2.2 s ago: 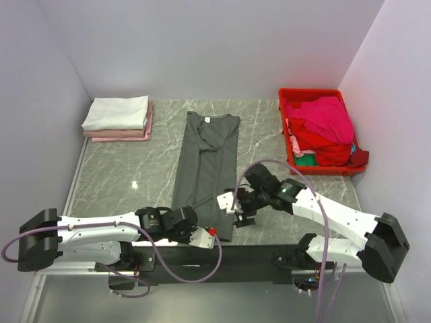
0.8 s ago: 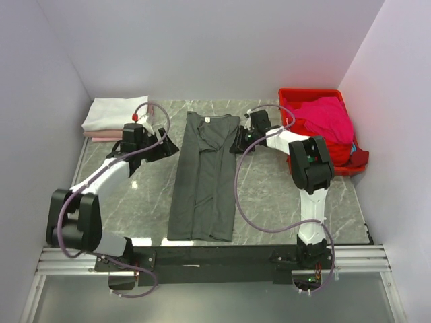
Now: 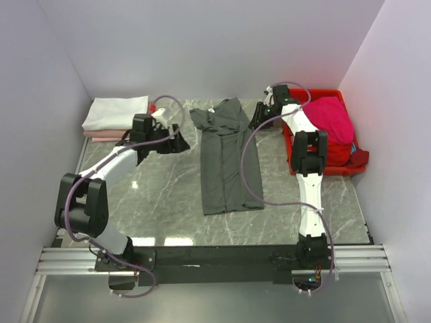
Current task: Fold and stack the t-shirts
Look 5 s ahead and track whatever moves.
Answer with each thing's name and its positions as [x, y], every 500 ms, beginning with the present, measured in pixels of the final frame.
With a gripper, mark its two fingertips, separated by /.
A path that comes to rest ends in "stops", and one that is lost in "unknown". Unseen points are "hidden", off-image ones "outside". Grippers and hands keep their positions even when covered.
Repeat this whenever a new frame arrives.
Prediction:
robot's left gripper: [176, 148]/[190, 147] [198, 164]/[206, 180] [210, 199]/[210, 217] [213, 203]/[213, 216] [213, 207]/[213, 207] [210, 209]/[210, 209] [208, 210]/[208, 210] [212, 210]/[212, 211] [210, 201]/[211, 220] [207, 201]/[209, 220] [208, 203]/[208, 222]
robot's right gripper: [248, 127]/[253, 129] [249, 150]/[258, 147] [254, 176]/[260, 160] [262, 198]/[261, 178] [261, 218]/[255, 198] [252, 208]/[248, 196] [250, 207]/[248, 202] [252, 219]/[248, 204] [257, 221]/[252, 205] [252, 218]/[248, 204] [251, 208]/[251, 208]

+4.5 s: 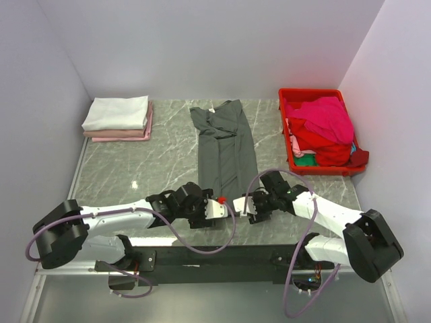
dark grey t-shirt: [226, 157] [226, 157] [226, 158] [226, 159] [228, 174] [227, 175] [227, 167] [226, 160] [226, 157] stops
robot's left gripper: [207, 201]/[209, 220] [208, 203]/[209, 222] [212, 209]/[211, 220] [211, 216]/[211, 216] [218, 234]/[218, 234] [218, 232]/[218, 232] [214, 184]/[214, 184] [207, 158]/[207, 158] [207, 158]/[207, 158] [207, 151]/[208, 153] [185, 117]/[200, 132]
robot's right gripper: [251, 217]/[248, 204] [251, 208]/[251, 208] [250, 209]/[250, 209] [252, 207]/[252, 207] [260, 224]/[260, 224] [263, 225]/[263, 225] [251, 177]/[251, 177] [244, 157]/[244, 157] [244, 152]/[244, 152] [244, 151]/[245, 148] [245, 140]/[254, 127]

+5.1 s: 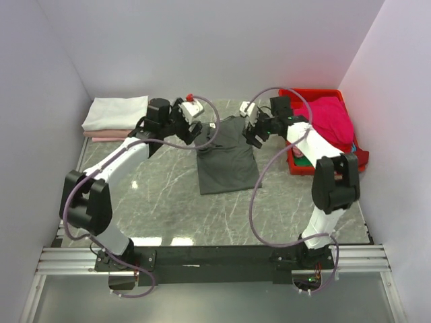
dark grey t-shirt: [226, 155] [226, 155] [226, 155] [226, 155] [226, 166] [226, 178] [225, 167] [223, 154] [222, 148] [221, 146] [218, 143]
robot's left gripper: [190, 117]/[202, 133] [204, 183]/[206, 195] [205, 184]/[206, 194] [206, 188]/[206, 188] [206, 194]/[206, 194] [209, 215]/[209, 215] [204, 168]/[204, 168] [200, 139]/[200, 139] [196, 136]/[196, 136] [192, 136]/[192, 136] [190, 132]/[190, 132]
robot's right gripper: [246, 143]/[253, 128] [255, 199]/[252, 183] [255, 191]/[252, 175] [253, 188]/[251, 177] [252, 186]/[252, 186] [256, 203]/[256, 203] [244, 162]/[244, 162] [239, 128]/[239, 128] [236, 125]/[236, 125] [235, 124]/[235, 124] [233, 120]/[233, 120]

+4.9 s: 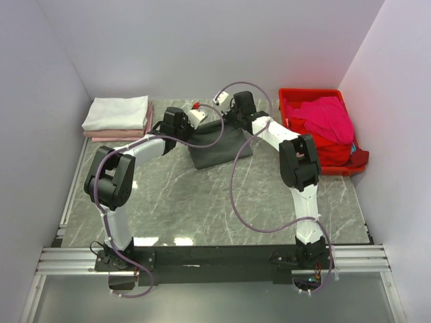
dark grey t-shirt: [219, 143] [216, 140] [215, 140] [215, 140] [215, 140] [204, 139] [177, 135] [161, 127] [153, 118] [148, 111] [141, 104]
robot's left gripper: [190, 132]/[190, 132] [188, 130]/[188, 130] [156, 117]/[175, 116] [178, 164]/[194, 155] [189, 147]/[198, 138] [186, 143]/[186, 143] [152, 128]/[152, 128] [146, 107]/[146, 107] [145, 93]/[145, 93] [142, 85]/[142, 85] [138, 82]/[138, 82]
robot's right gripper: [233, 120]/[233, 120] [230, 118]/[230, 118] [233, 116]/[244, 107] [237, 151]/[244, 140] [241, 162]/[247, 151] [246, 166]/[252, 155] [246, 167]/[252, 156] [245, 168]/[251, 157] stops

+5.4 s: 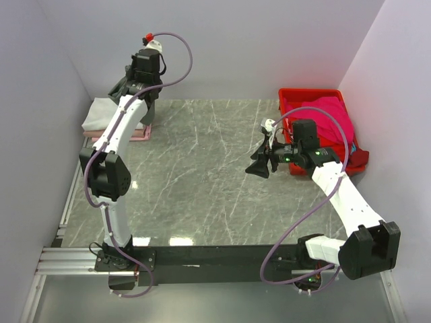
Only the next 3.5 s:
dark grey t-shirt: [135, 100] [133, 102] [128, 106] [122, 109] [119, 110] stops
robot's left gripper: [130, 74]/[130, 74] [126, 77]/[126, 77] [114, 80]/[114, 80] [108, 86]/[108, 86] [97, 93]/[97, 93] [76, 89]/[96, 87] [101, 82]/[124, 75] [113, 140]/[136, 137]
robot's right gripper: [246, 170]/[251, 158] [246, 170]/[251, 158] [247, 170]/[251, 158] [247, 170]/[252, 158] [248, 169]/[253, 159] [248, 169]/[253, 158] [255, 170]/[261, 157] [295, 136]/[320, 135]

